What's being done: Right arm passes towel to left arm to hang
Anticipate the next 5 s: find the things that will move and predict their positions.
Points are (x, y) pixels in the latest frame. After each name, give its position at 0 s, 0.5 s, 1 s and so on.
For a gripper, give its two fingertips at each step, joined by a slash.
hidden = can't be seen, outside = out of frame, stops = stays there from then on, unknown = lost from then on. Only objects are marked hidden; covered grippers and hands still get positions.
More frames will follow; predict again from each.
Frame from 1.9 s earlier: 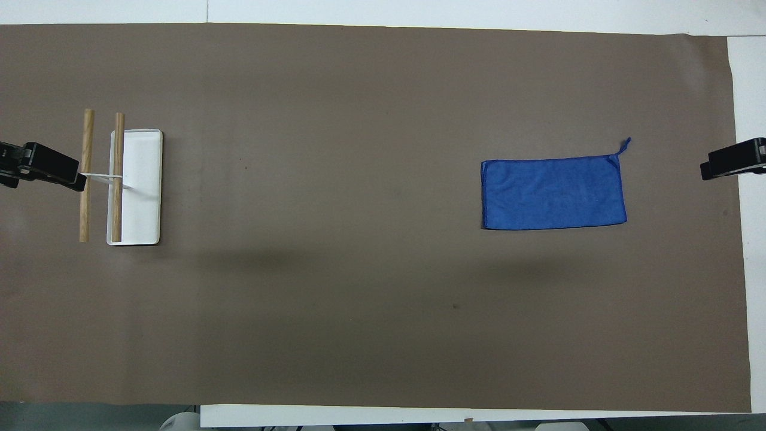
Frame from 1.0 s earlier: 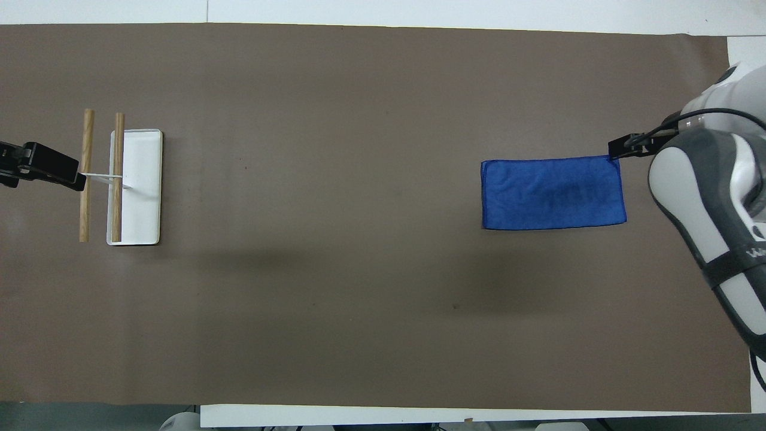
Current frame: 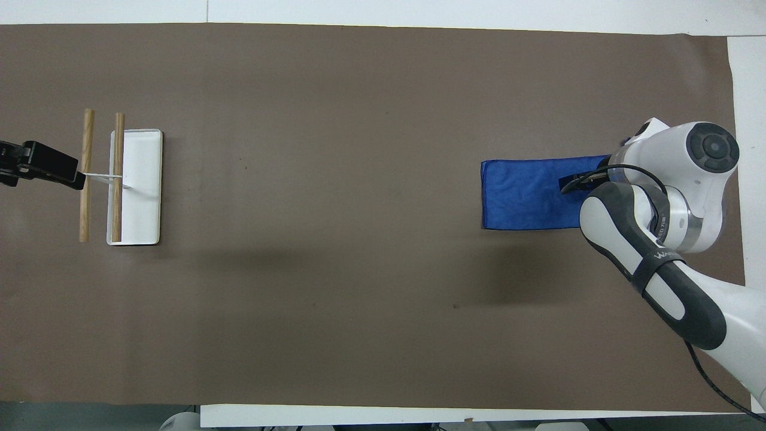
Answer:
blue towel: (553, 193) (559, 192) (531, 194) (439, 189) (317, 178) (240, 178) (212, 179) (206, 180) (205, 179) (202, 178) (189, 177)
robot's left gripper: (76, 181)/(14, 179) (76, 181)/(14, 178) (76, 181)/(14, 178) (82, 169)/(25, 191) (116, 150)/(83, 201) (149, 139)/(146, 197) (181, 160)/(181, 215) (192, 174)/(191, 229) (191, 168)/(195, 206) (204, 188)/(204, 189) (176, 171)/(176, 172)
robot's right gripper: (602, 181)/(562, 186) (585, 182)/(577, 183) (558, 184)/(556, 184) (445, 183)/(443, 181) (336, 160)/(335, 157) (262, 163)/(261, 160) (230, 160)/(230, 157) stops

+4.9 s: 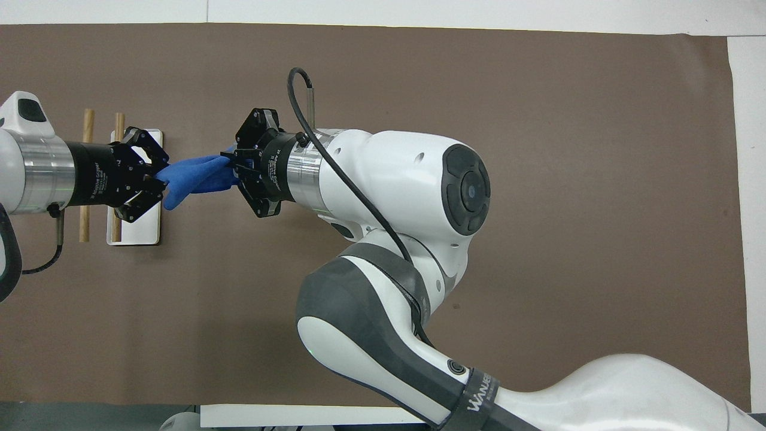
blue towel: (199, 178) (163, 173) (151, 166) (146, 138) (139, 124) (133, 135) (120, 145) (103, 144) (96, 145) (88, 143) (79, 143)
robot's left gripper: (184, 175)/(184, 176) (159, 159)/(158, 160) (116, 132)/(116, 133) (108, 104)/(108, 105) (105, 84)/(105, 86) (100, 106)/(101, 107) (63, 115)/(64, 117) (48, 113)/(49, 115) (47, 112)/(46, 113) (40, 104)/(39, 105) (33, 104)/(32, 104)
robot's right gripper: (226, 160)/(225, 157) (236, 184)/(228, 136) (351, 207)/(311, 173) (564, 172)/(515, 165) (720, 162)/(660, 159) outside/(705, 157) outside/(725, 157) stops

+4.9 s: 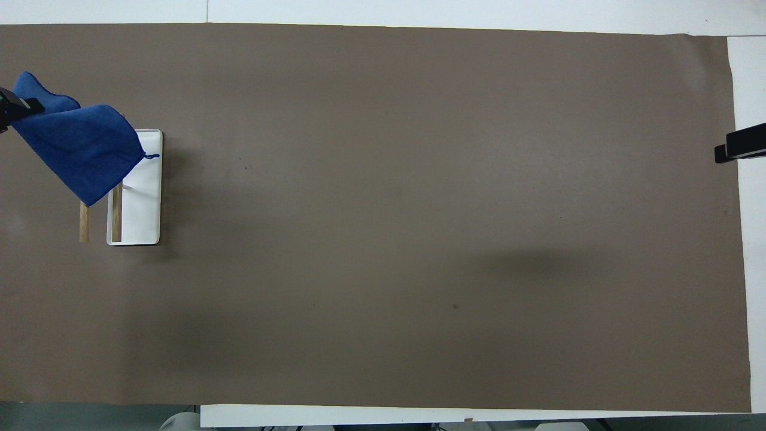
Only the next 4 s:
blue towel: (79, 142) (77, 148) (92, 155) (99, 165) (110, 168) stops
robot's left gripper: (34, 103)/(33, 104) (23, 110)/(23, 111) (36, 124)/(36, 125) (41, 150)/(40, 155) (10, 133)/(4, 175) outside (21, 163)/outside (66, 189)/outside (60, 191)/outside
robot's right gripper: outside/(721, 155) outside/(720, 155) outside/(720, 155) outside/(722, 155) outside/(721, 155) outside/(720, 155) outside/(722, 159) outside/(736, 164) outside/(733, 164)

